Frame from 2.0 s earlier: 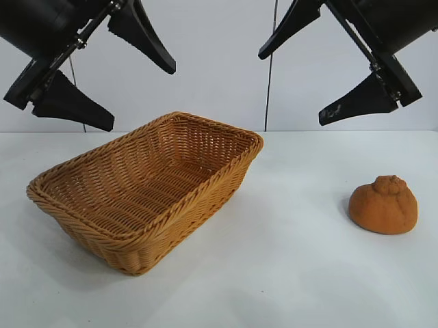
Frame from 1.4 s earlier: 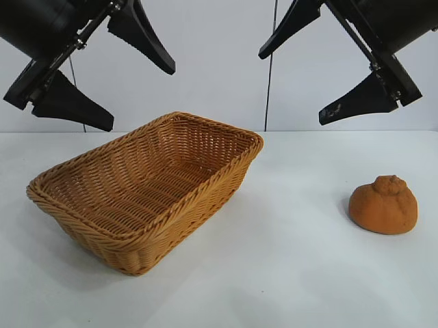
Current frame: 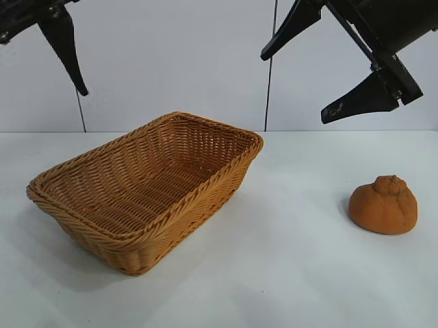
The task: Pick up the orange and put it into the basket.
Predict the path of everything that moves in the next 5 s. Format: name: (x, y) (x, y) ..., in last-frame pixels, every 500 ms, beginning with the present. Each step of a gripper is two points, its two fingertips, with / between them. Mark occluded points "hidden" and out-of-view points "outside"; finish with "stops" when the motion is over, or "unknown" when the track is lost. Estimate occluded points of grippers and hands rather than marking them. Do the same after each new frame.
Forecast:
brown wicker basket: (145, 191) (145, 191) (145, 191) (149, 189) (169, 177) (180, 153) (191, 194) (207, 206) stops
robot's left gripper: (3, 138)/(67, 106) (23, 207)/(80, 175) (58, 259)/(108, 228) (87, 258)/(113, 239) (83, 219)/(89, 215) (89, 180)/(95, 177) (93, 206)/(99, 204) (110, 225)/(115, 223) (96, 217)/(137, 205) (60, 110)/(103, 103) outside/(18, 100)

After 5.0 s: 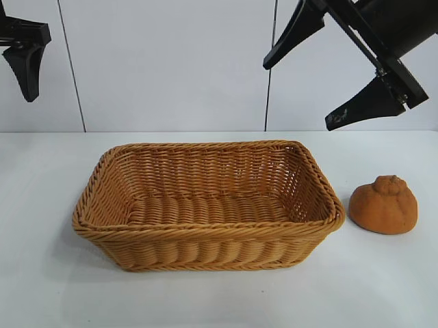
orange with knobby top: (383, 206) (383, 206) (383, 206) (383, 206) (383, 206) (383, 206) (383, 206) (380, 188) (374, 145) (369, 103) (259, 107)
robot's left gripper: outside/(18, 100) outside outside stops
robot's right gripper: (277, 86)/(316, 123) (277, 88)/(317, 124) (277, 89)/(317, 125) (277, 89)/(317, 126) (328, 71)/(375, 90) (404, 86)/outside (389, 153)/(437, 164) (372, 210)/(408, 220) (393, 183)/(396, 184) (379, 105)/(382, 106) (243, 97)/(246, 98)

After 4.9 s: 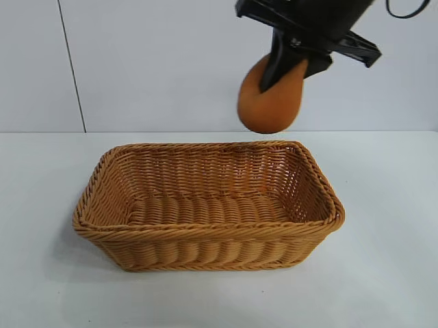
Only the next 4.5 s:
orange with knobby top: (272, 94) (194, 174) (193, 199) (196, 204) stops
robot's right gripper: (264, 97)/(267, 98) (189, 173)/(192, 174) (190, 203)/(196, 204) (174, 185)/(219, 188) (219, 122)/(263, 116) (354, 104)/(400, 102) (385, 95)/(432, 99) outside outside outside

